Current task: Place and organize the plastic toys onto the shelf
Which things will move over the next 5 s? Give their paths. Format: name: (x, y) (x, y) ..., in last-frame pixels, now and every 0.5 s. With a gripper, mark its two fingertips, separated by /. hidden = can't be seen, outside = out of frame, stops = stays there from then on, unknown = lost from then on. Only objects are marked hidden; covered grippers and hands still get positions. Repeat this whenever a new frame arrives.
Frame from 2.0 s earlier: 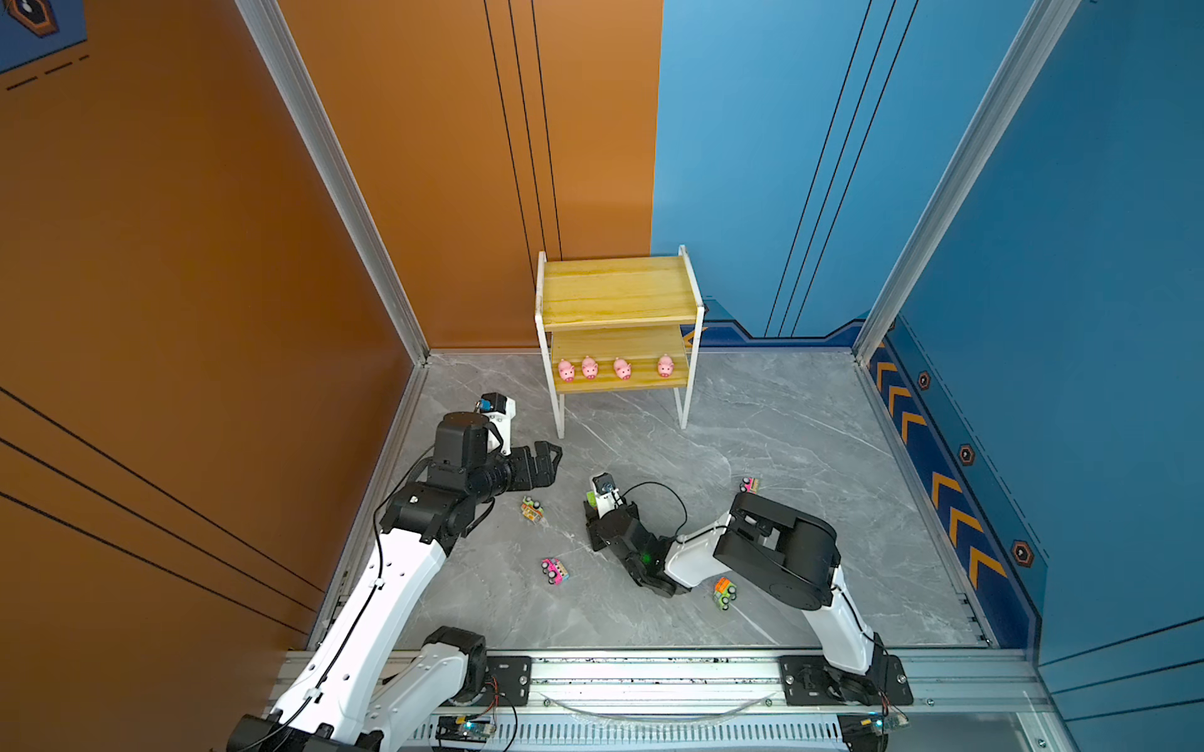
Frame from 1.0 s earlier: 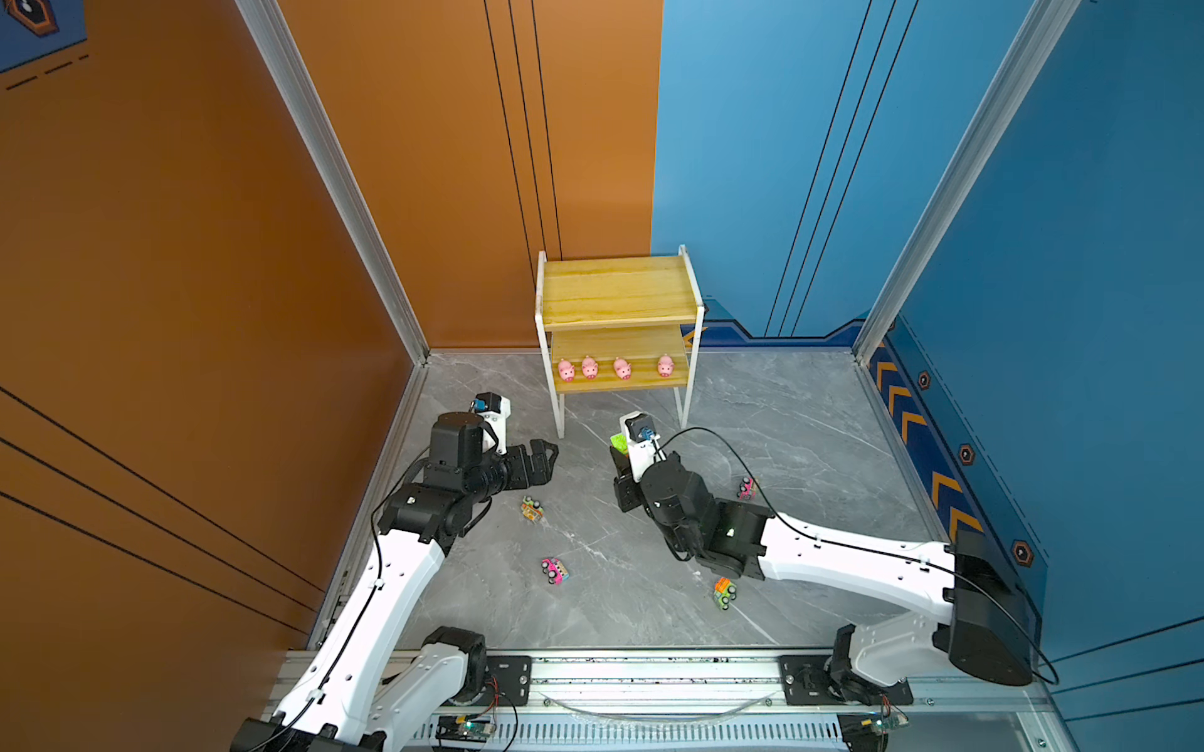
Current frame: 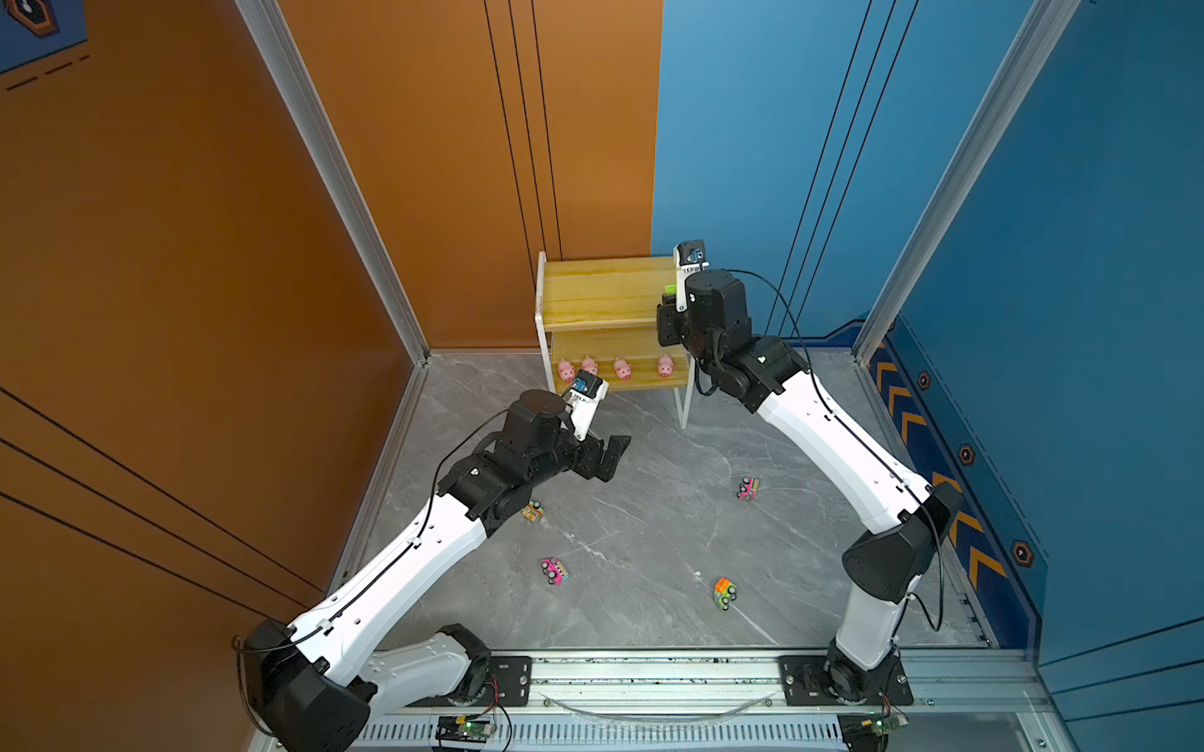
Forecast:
pink and green toy truck: (747, 489) (747, 489) (747, 489) (747, 489) (747, 489) (747, 489) (747, 489) (747, 489) (747, 489) (736, 489) (717, 487)
robot's left gripper: (583, 414)/(628, 439) (588, 415)/(631, 442) (587, 416)/(630, 443) (586, 416)/(630, 443) (580, 413)/(624, 438) (540, 399)/(587, 407) (513, 409)/(558, 403) (569, 422)/(615, 428) stops
robot's right gripper: (664, 297)/(680, 295) (656, 292)/(671, 289) (654, 294)/(669, 292) (655, 288)/(672, 288) (640, 281)/(673, 281) (624, 279)/(673, 273) (690, 444)/(734, 437) (770, 485)/(803, 506) (743, 477)/(765, 499) (729, 470)/(747, 486) (691, 455)/(709, 465)

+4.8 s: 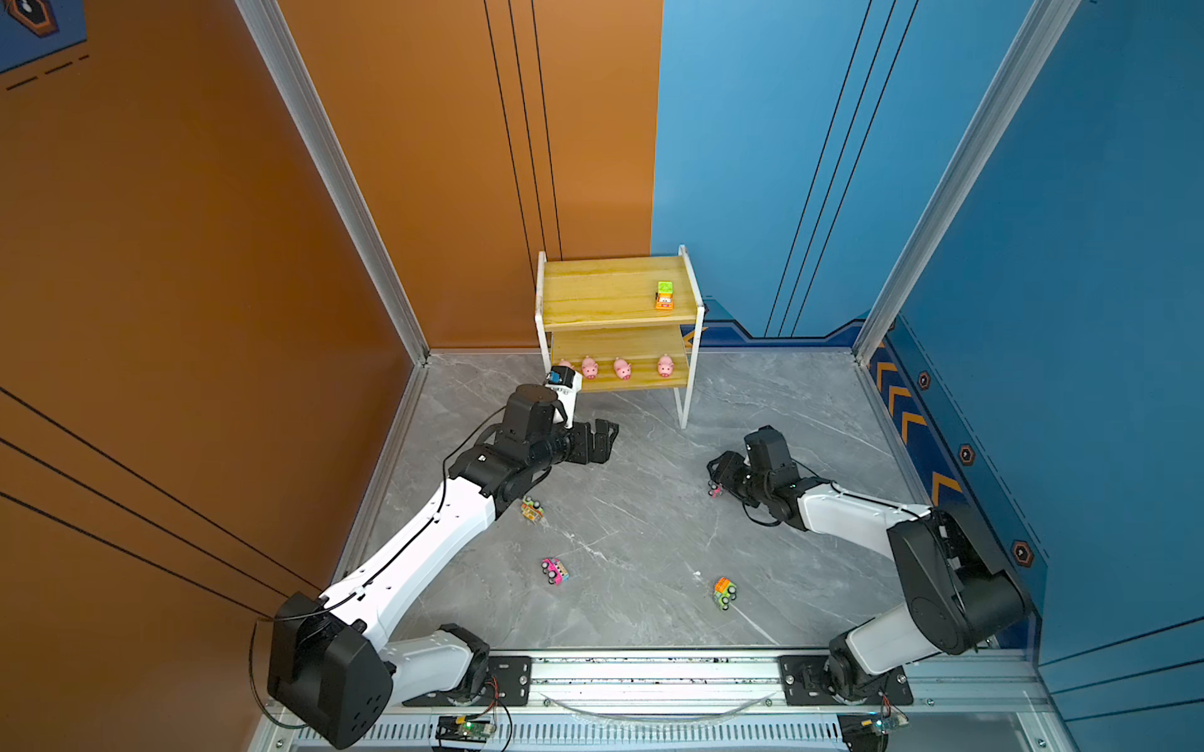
robot's left gripper: (572, 423)/(616, 429) (573, 423)/(617, 429) (574, 423)/(618, 429) (573, 423)/(618, 429) (573, 423)/(617, 429) (573, 423)/(617, 429) (573, 423)/(616, 429) (556, 416)/(601, 419) stops
robot's right gripper: (708, 465)/(726, 478) (711, 461)/(737, 471) (710, 478)/(739, 486) (698, 478)/(719, 481) (695, 476)/(712, 476) (695, 481)/(714, 480) (693, 480)/(706, 479) (688, 475)/(701, 470) (682, 481)/(692, 473) (662, 489)/(674, 477) (646, 498)/(661, 485)

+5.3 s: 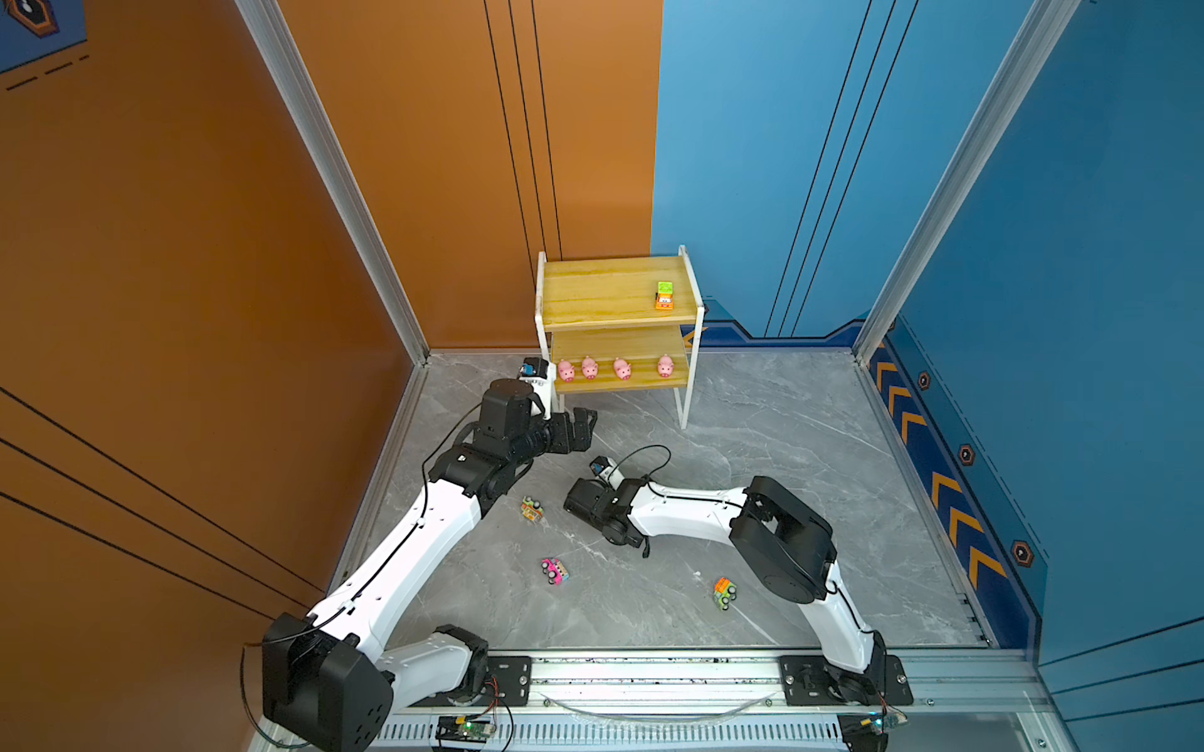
pink and green toy truck: hidden hidden (651, 494) (649, 495) (644, 498) (643, 498) (642, 498) (638, 473) (640, 431) hidden hidden
robot's left gripper: (550, 413)/(595, 415) (551, 413)/(596, 416) (573, 409)/(616, 422) (572, 403)/(614, 416) (569, 401)/(611, 412) (568, 405)/(610, 415) (566, 404)/(607, 414) (549, 396)/(592, 404) (530, 389)/(575, 395) stops
robot's right gripper: (633, 505)/(655, 486) (638, 495)/(670, 473) (647, 509)/(671, 488) (642, 507)/(659, 489) (640, 508)/(650, 496) (634, 504)/(646, 491) (637, 502)/(644, 493) (631, 475)/(640, 467) (632, 407)/(644, 400) (623, 317)/(636, 313) (632, 293)/(646, 290)

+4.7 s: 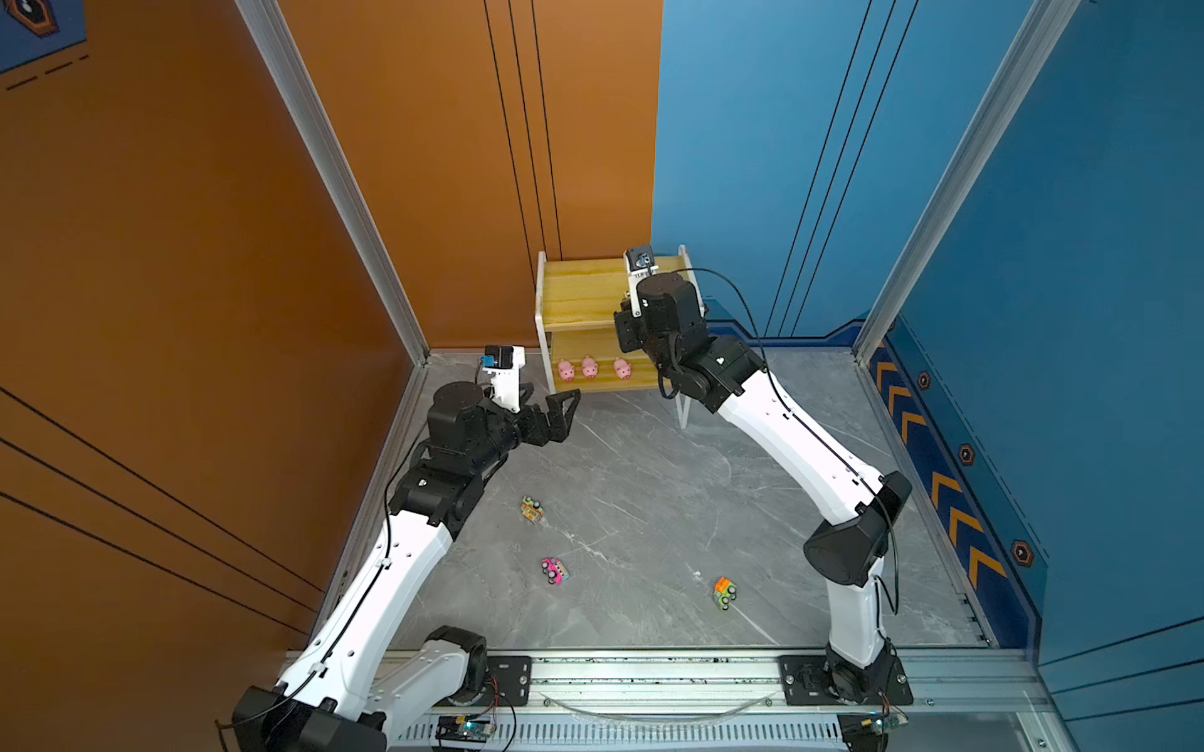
robot's left gripper: (535, 387)/(579, 394) (539, 389)/(582, 396) (540, 389)/(583, 396) (540, 389)/(583, 396) (538, 390)/(581, 395) (527, 392)/(571, 393) (585, 431)/(631, 444) (607, 448)/(651, 466) (605, 445)/(650, 462) (600, 441)/(645, 456) (593, 438)/(638, 450)
robot's right gripper: (626, 301)/(640, 298) (630, 298)/(643, 295) (633, 293)/(647, 291) (626, 291)/(642, 288) (615, 281)/(645, 277) (605, 294)/(655, 280) (716, 466)/(762, 462) (722, 538)/(765, 548) (713, 561)/(748, 582) (706, 576)/(737, 599) (708, 581)/(725, 596)

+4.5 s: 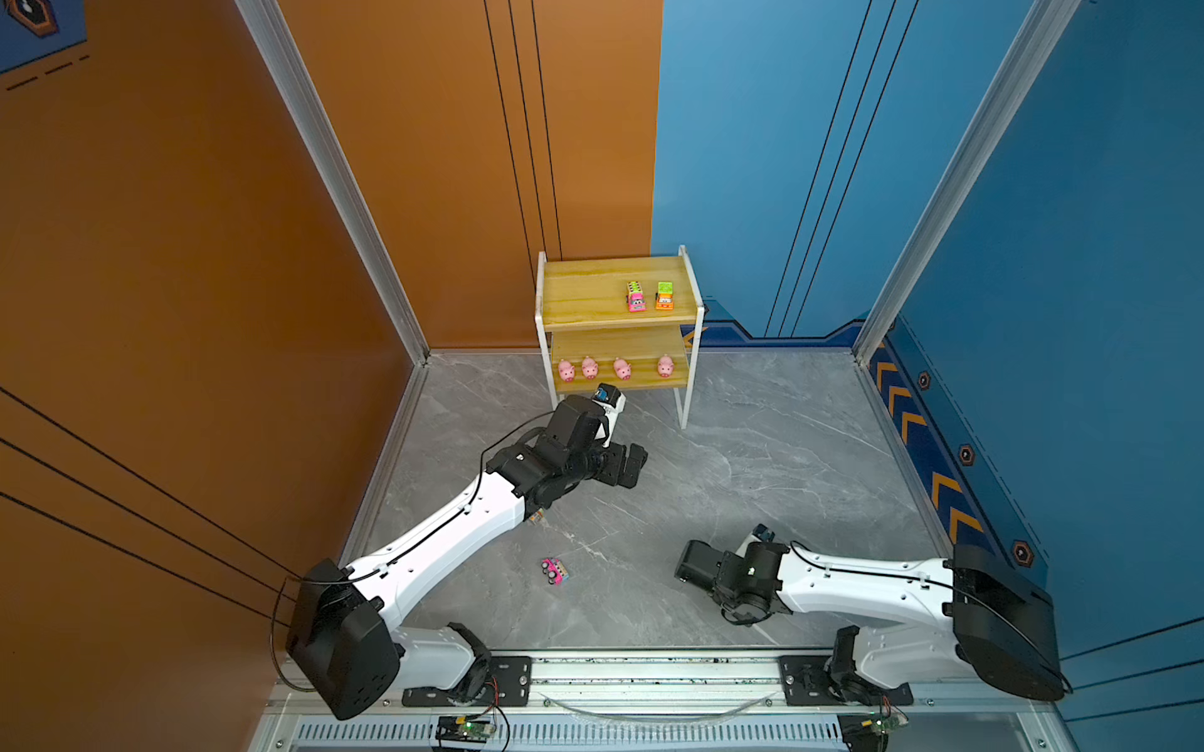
robot's left gripper: (600, 441)/(645, 456) (594, 438)/(639, 450) (573, 429)/(618, 435) (556, 421)/(601, 424) (548, 419)/(593, 419) (548, 419)/(593, 418) (590, 451)/(637, 452) (608, 490)/(650, 468) (606, 488)/(635, 459) (609, 494)/(632, 470) (609, 493)/(629, 472)
robot's right gripper: (706, 576)/(737, 599) (708, 581)/(726, 596) (680, 550)/(696, 562) (627, 500)/(640, 509) (624, 479)/(636, 492) (639, 483)/(653, 496) (674, 467)/(704, 473) (708, 479)/(742, 477) (693, 484)/(725, 475) stops

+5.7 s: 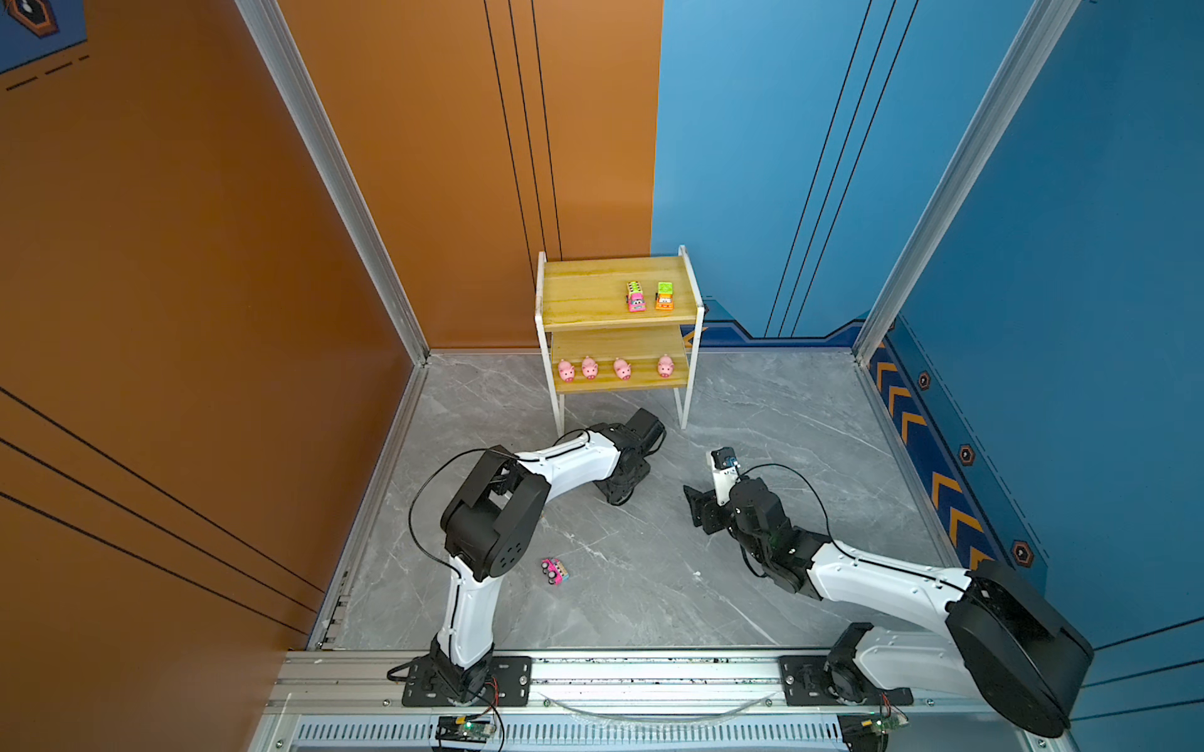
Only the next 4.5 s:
robot's left gripper: (616, 491)/(633, 475) (610, 487)/(628, 476) (616, 480)/(635, 472) (623, 499)/(642, 492) (635, 516)/(661, 506) (597, 499)/(642, 483) (591, 505)/(633, 494) (577, 501)/(623, 499) (583, 512)/(626, 522) (585, 507)/(627, 519)
robot's right gripper: (685, 488)/(716, 477) (690, 485)/(722, 474) (723, 474)/(757, 471) (736, 470)/(770, 470) (743, 471)/(778, 472) (744, 471)/(778, 472) (693, 484)/(724, 481) (651, 485)/(683, 492) (639, 481)/(665, 498) (637, 493)/(661, 512)

